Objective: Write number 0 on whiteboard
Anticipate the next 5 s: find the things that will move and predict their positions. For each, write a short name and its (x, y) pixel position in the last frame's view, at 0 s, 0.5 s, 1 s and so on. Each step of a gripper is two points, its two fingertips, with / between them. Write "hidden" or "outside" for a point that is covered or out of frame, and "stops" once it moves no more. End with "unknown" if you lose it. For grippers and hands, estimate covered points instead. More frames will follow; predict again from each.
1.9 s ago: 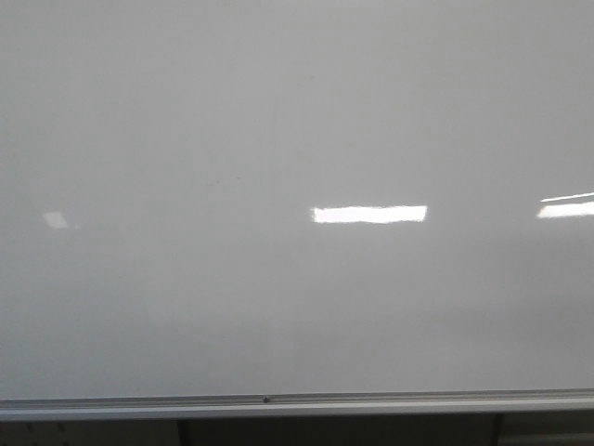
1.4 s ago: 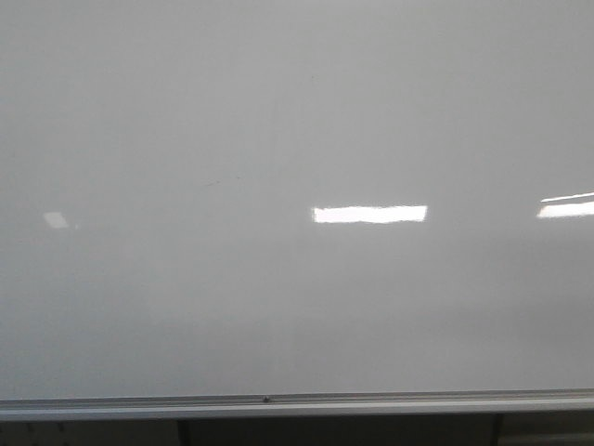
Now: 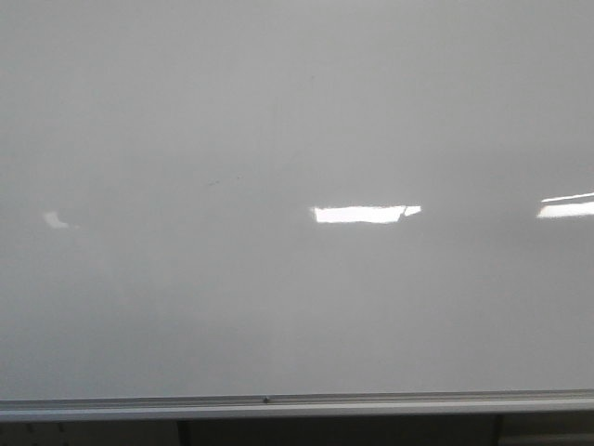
white marker with taped barrel: hidden hidden hidden hidden hidden hidden hidden hidden (53, 142) (194, 156) (220, 137)
left gripper: outside outside outside outside outside outside outside outside (43, 182)/(41, 203) (155, 271)/(169, 248) (175, 282)/(194, 248)

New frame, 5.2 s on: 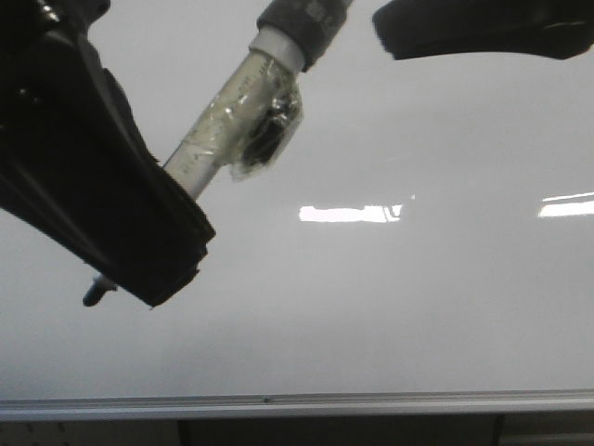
white marker with taped barrel: (223, 133) (227, 127) (220, 136) (267, 134) (500, 54) (478, 32) (455, 11) (457, 8) (468, 14) (482, 29) (496, 44)
left gripper: (177, 279)/(197, 243) (182, 276)/(204, 238) (177, 279)/(199, 247) (195, 236)/(216, 229) (221, 196)/(247, 137) (220, 199)/(246, 146) (218, 202)/(245, 156) stops
right gripper: (384, 35)/(390, 0) (299, 78)/(304, 0) (248, 50)/(243, 15) (247, 45)/(252, 15) outside outside outside outside outside outside (486, 3)/(506, 4)

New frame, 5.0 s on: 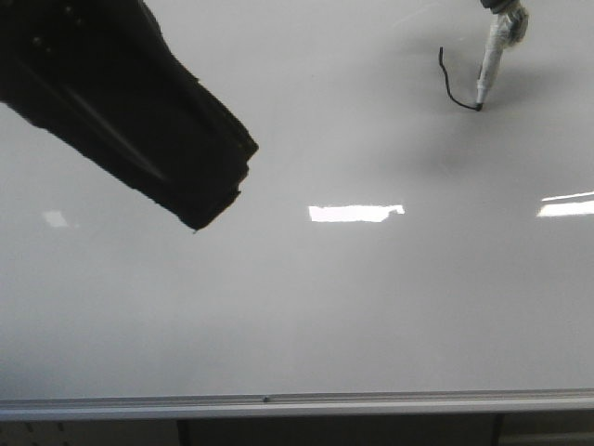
white marker with taped barrel: (497, 45) (535, 33) (536, 11) (503, 4) (464, 5) (449, 5) (449, 4) hidden hidden (289, 2) hidden
left gripper: (218, 203)/(245, 158) (218, 203)/(245, 158) (218, 203)/(245, 158) (218, 203)/(244, 158) (217, 203)/(244, 158) (230, 190)/(256, 139) (255, 166)/(280, 99) outside outside outside outside

